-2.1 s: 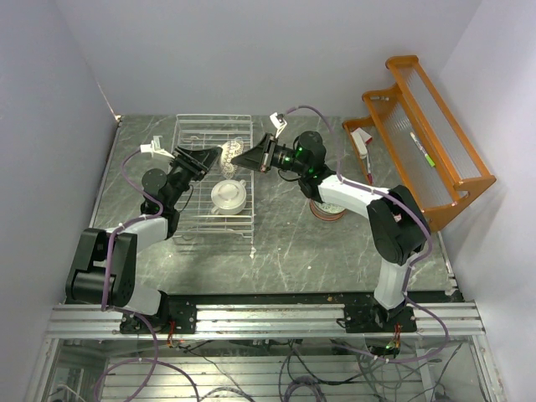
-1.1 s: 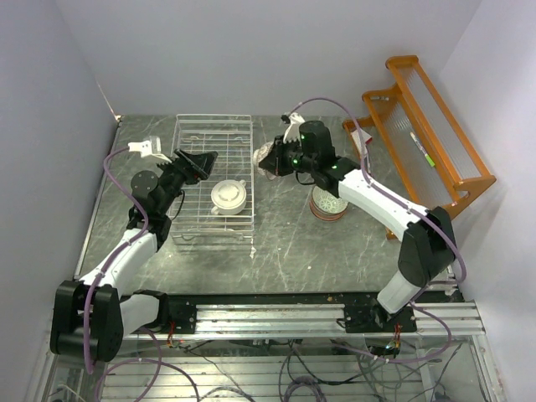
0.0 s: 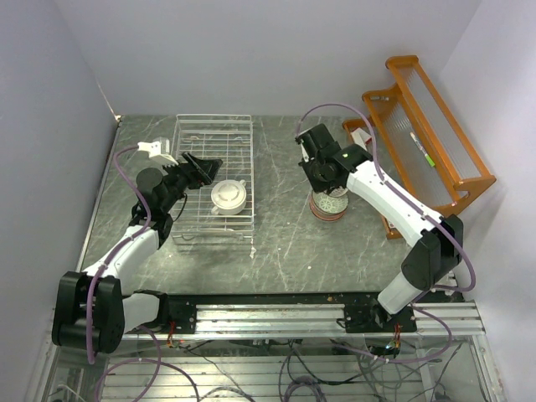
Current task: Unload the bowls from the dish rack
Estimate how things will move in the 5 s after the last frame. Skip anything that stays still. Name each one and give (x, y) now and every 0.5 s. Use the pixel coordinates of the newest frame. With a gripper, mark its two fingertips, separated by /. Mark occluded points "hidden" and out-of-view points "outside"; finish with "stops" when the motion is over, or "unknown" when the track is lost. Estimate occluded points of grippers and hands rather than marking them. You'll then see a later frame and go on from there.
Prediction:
patterned bowl: (332, 181) (333, 196) stops
robot's left gripper: (204, 163)/(220, 160) (205, 164)/(221, 162) (206, 165)/(221, 162) (207, 167)/(223, 164) (209, 172)/(235, 171) (211, 186)/(237, 188) (223, 188)/(239, 190) (226, 188)/(231, 189) (210, 190)/(228, 192) (206, 199)/(220, 202) (212, 209)/(225, 212)
robot's right gripper: (318, 186)/(320, 185) (321, 202)/(322, 202) (318, 204)/(322, 202) (321, 190)/(330, 186) (308, 185)/(329, 177) (305, 192)/(326, 184) (308, 196)/(330, 187) stops

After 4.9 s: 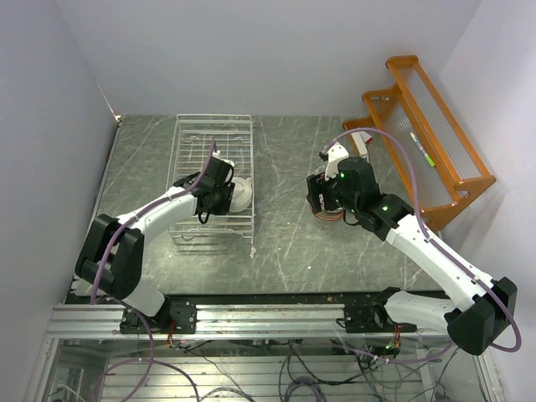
white two-handled bowl: (235, 195) (233, 190) (230, 182) (227, 174) (234, 170) (246, 168) (255, 167) (264, 167) (272, 167) stops
robot's left gripper: (212, 208)/(225, 211) (218, 207)/(225, 209) (221, 206)/(223, 206) (218, 197)/(219, 197) (229, 193)/(230, 193) (242, 194)/(243, 194) (251, 192)/(252, 192) (258, 192)/(259, 193) (270, 194)/(270, 194) stops
robot's right gripper: (308, 196)/(329, 188) (308, 200)/(328, 191) (308, 200)/(328, 191) (308, 200)/(328, 192) (288, 201)/(309, 191) (263, 187)/(276, 178) (257, 180)/(264, 174) (273, 178)/(281, 170) (283, 177)/(290, 169) (280, 178)/(286, 171) (273, 169)/(275, 166)

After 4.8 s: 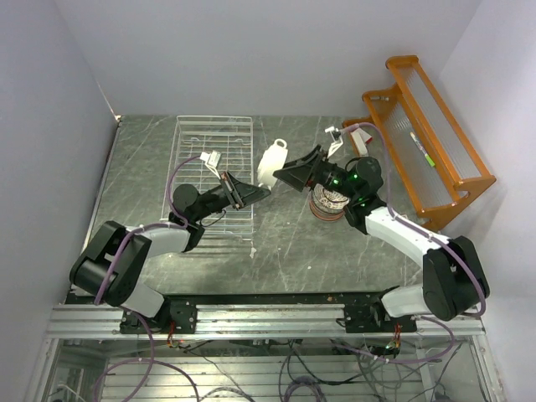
white two-handled bowl: (272, 164) (271, 163) (281, 147) (298, 142) (310, 151) (310, 156) stops
robot's left gripper: (270, 192)/(270, 192) (270, 194)/(270, 194) (265, 205)/(268, 204) (262, 207)/(265, 209) (258, 205)/(262, 212) (258, 209)/(263, 216) (257, 211)/(264, 218) (254, 211)/(262, 217) (228, 199)/(245, 204) (188, 209)/(209, 207) (183, 215)/(205, 212)
robot's right gripper: (274, 172)/(278, 167) (272, 169)/(272, 168) (271, 156)/(272, 156) (287, 146)/(288, 146) (298, 156)/(299, 155) (298, 165)/(299, 164) (295, 167)/(304, 163) (298, 145)/(309, 142) (268, 164)/(282, 158) (242, 203)/(257, 195) (249, 203)/(252, 202)

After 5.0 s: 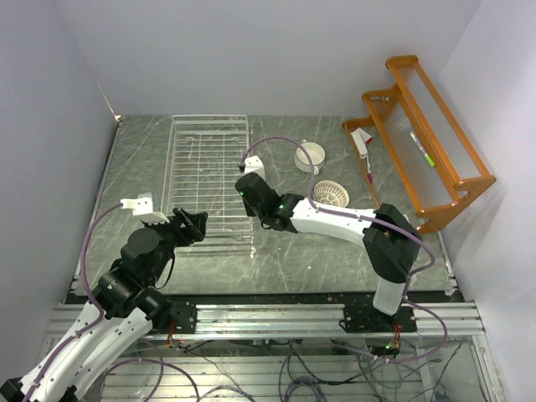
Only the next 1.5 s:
robot's left gripper: (183, 215)/(205, 212) (183, 217)/(206, 214) (179, 218)/(206, 212) (173, 209)/(201, 203)
robot's right gripper: (248, 201)/(250, 200) (244, 195)/(256, 191) (302, 191)/(326, 190) (332, 202)/(364, 208)

